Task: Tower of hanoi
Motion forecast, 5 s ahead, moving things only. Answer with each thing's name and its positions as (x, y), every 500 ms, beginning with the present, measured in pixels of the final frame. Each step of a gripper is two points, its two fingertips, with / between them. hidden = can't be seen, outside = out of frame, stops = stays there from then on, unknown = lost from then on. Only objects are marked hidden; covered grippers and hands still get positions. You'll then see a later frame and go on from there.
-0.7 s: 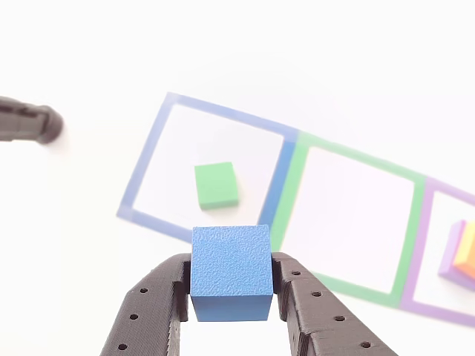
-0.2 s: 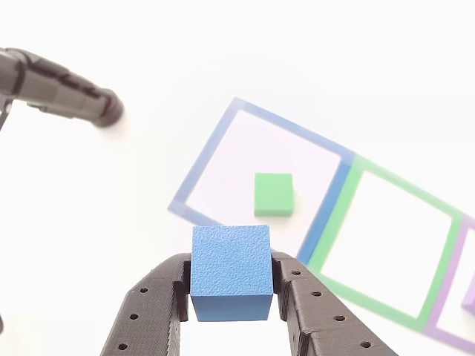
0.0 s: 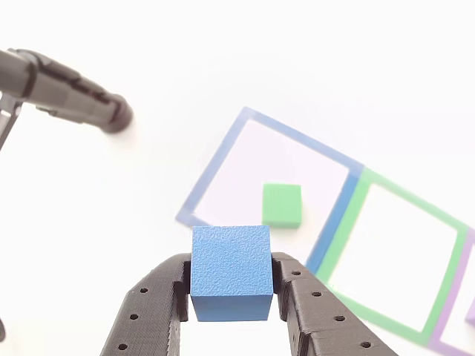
small blue cube: (232, 272) (232, 272) (232, 272) (232, 272) (232, 272) (232, 272) (217, 282) (164, 257) (102, 223) (38, 215) (1, 242)
orange square block: hidden hidden hidden hidden hidden hidden hidden hidden hidden (288, 138) (204, 125)
black robot gripper: (186, 257)/(276, 255) (186, 257)/(276, 255) (186, 257)/(276, 255) (186, 257)/(276, 255) (186, 257)/(276, 255) (186, 257)/(276, 255) (108, 260)/(275, 255) (136, 260)/(275, 255) (196, 259)/(275, 255) (230, 259)/(275, 255) (190, 259)/(275, 255)

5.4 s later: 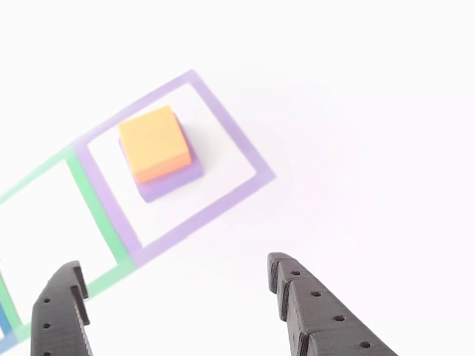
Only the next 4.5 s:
orange square block: (154, 144) (146, 183) (137, 223) (145, 244) (156, 271) (177, 272) (193, 268) (196, 265) (201, 254) (202, 252)
black robot gripper: (76, 263)/(275, 255) (41, 273)/(275, 255) (7, 282)/(275, 255) (0, 284)/(275, 255) (0, 284)/(275, 255) (36, 274)/(275, 255) (73, 264)/(275, 255) (95, 260)/(275, 255) (121, 257)/(276, 255) (127, 257)/(276, 255)

